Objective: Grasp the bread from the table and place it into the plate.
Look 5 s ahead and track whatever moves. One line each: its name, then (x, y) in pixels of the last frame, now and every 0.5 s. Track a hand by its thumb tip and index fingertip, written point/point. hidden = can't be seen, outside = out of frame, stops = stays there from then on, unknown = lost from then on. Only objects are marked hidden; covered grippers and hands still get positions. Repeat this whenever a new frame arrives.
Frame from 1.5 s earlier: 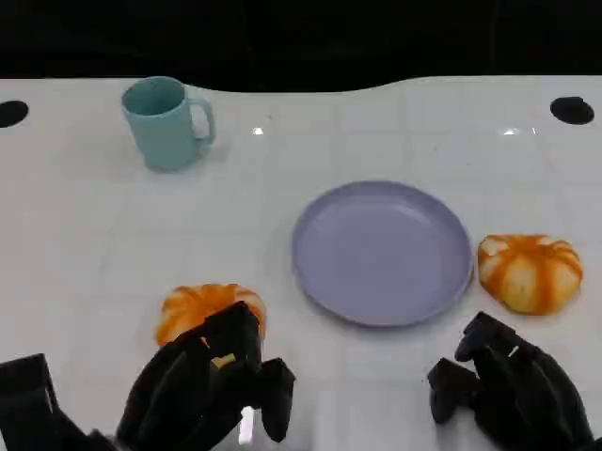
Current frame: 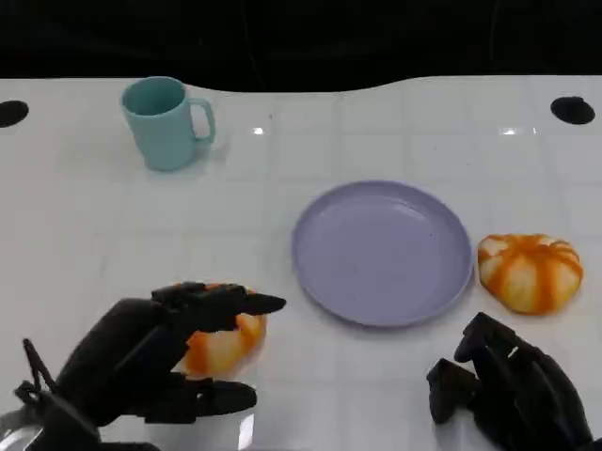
orange-striped bread bun: (211, 331) (211, 328) (212, 321) (211, 314) (200, 314) (233, 266) (300, 225) (354, 223) (342, 242) (345, 277) (321, 291)
left black robot hand: (253, 397)/(282, 303) (215, 384)/(259, 284) (208, 369)/(252, 285) (219, 352)/(246, 288) (214, 346)/(234, 293) (245, 294)/(263, 240) (302, 257)/(332, 195) (345, 256)/(388, 197) (340, 274)/(389, 196) (345, 318)/(385, 213) (325, 332)/(363, 226)

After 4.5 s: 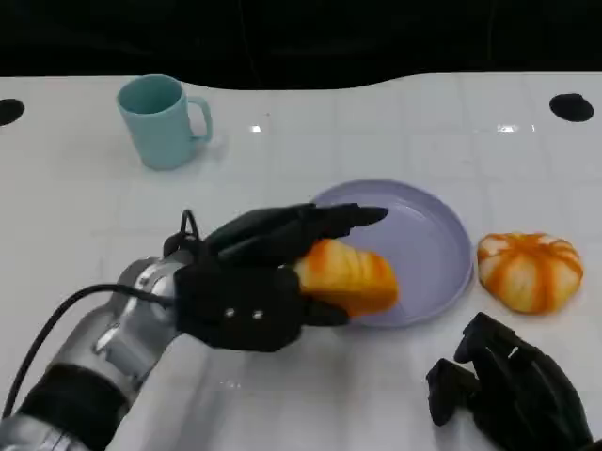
orange-striped bread bun: (345, 277) (321, 291) (332, 246) (351, 237) (353, 256) (359, 275) stops
left black robot hand: (345, 318)/(385, 213) (325, 332)/(363, 226) (329, 285)/(379, 180) (353, 272)/(396, 172) (356, 278)/(398, 182) (360, 279)/(395, 176) (311, 284)/(360, 183) (295, 321)/(347, 204) (279, 357)/(335, 225) (278, 381)/(323, 309) (293, 420)/(293, 365)

